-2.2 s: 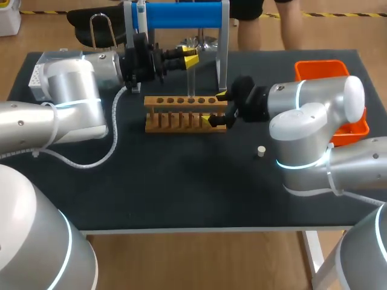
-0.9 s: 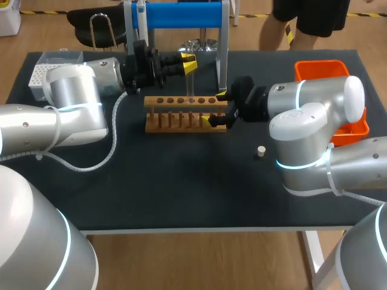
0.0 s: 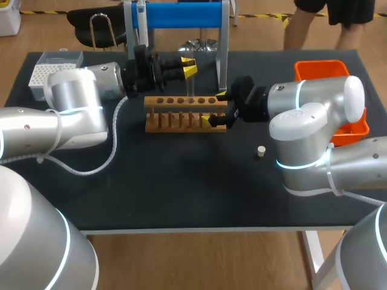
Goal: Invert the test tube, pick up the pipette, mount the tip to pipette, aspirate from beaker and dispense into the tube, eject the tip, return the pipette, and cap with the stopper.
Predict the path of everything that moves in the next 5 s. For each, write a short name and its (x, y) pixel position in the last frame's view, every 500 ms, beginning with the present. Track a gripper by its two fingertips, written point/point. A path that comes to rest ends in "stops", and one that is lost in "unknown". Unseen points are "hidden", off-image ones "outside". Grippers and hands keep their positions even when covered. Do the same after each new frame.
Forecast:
clear glass test tube: (189, 79) (189, 80) (189, 82) (189, 83) (189, 84) (189, 86) (189, 89) (190, 91) (190, 92) stops
robot's left gripper: (195, 62)/(196, 66) (196, 63)/(197, 67) (195, 66)/(196, 70) (193, 68)/(194, 72) (195, 69)/(196, 74) (195, 72)/(196, 76) (195, 74)/(196, 78) (196, 75)/(196, 80) (197, 78)/(197, 82) stops

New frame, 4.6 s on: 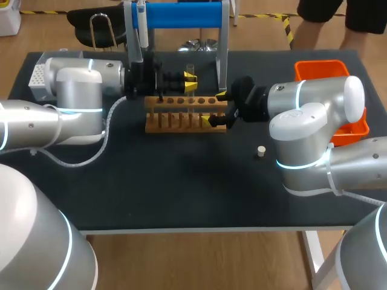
robot's left gripper: (197, 79)/(197, 83) (196, 79)/(197, 86) (191, 70)/(193, 89) (157, 58)/(162, 77) (147, 61)/(155, 81) (124, 56)/(136, 75) (44, 62)/(66, 76) (8, 67)/(37, 76) (15, 65)/(42, 73) (26, 64)/(52, 70) (35, 63)/(59, 70)

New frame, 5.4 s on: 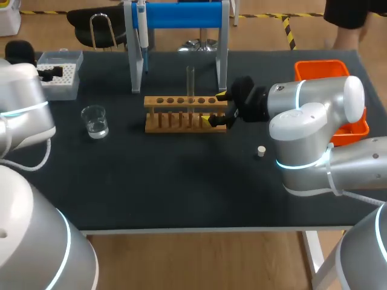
robot's left gripper: (38, 63)/(62, 68) (44, 65)/(67, 69) (52, 64)/(64, 67) (55, 63)/(64, 65) (56, 63)/(65, 65) (56, 64)/(64, 66) (57, 65)/(64, 66) (57, 63)/(64, 65) (58, 64)/(63, 65) stops

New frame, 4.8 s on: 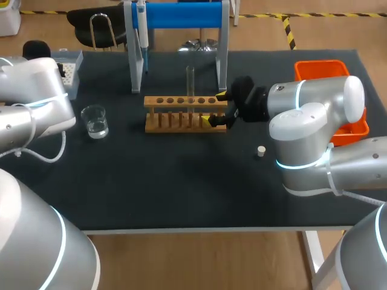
blue pipette tip: hidden hidden hidden hidden (76, 50) (95, 61) (119, 75) (145, 83) (166, 82) (169, 82) (169, 82)
robot's left gripper: (60, 65)/(62, 66) (59, 61)/(61, 62) (55, 51)/(57, 51) (55, 40)/(57, 40) (79, 36)/(81, 38) (68, 37)/(69, 39) (104, 54)/(106, 56) (148, 73)/(149, 75) (175, 71)/(176, 73) stops

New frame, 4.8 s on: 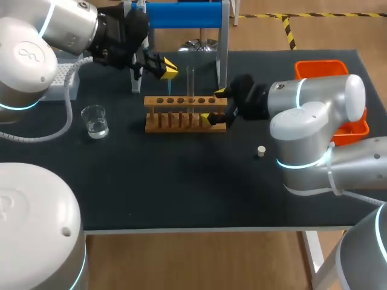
blue pipette tip: (169, 82) (169, 82) (169, 82) (169, 82) (169, 82) (169, 82) (169, 82) (169, 82) (169, 82) (169, 82) (179, 87)
robot's right gripper: (201, 116)/(213, 97) (206, 121)/(214, 98) (202, 118)/(204, 93) (187, 106)/(185, 83) (179, 98)/(176, 75) (173, 100)/(169, 78) (165, 96)/(162, 78) (160, 91)/(158, 79) (159, 90)/(157, 80) (159, 85)/(159, 83) (166, 89)/(166, 87)

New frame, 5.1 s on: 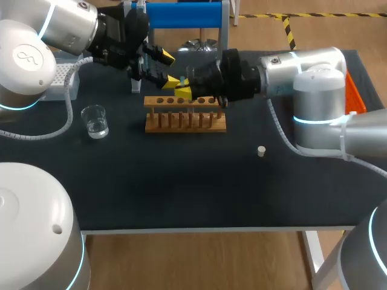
blue pipette tip: (182, 89) (225, 101) (256, 110) (281, 116) stops
robot's left gripper: (174, 63)/(178, 81) (174, 60)/(179, 84) (174, 60)/(179, 84) (174, 60)/(179, 84) (174, 60)/(179, 84) (135, 33)/(150, 54) (120, 21)/(142, 37) (118, 17)/(145, 27) (121, 14)/(150, 21) (125, 15)/(153, 19) (127, 16)/(155, 19)
robot's right gripper: (173, 92)/(172, 91) (216, 104)/(215, 102) (258, 112)/(258, 110) (271, 118)/(271, 116) stops

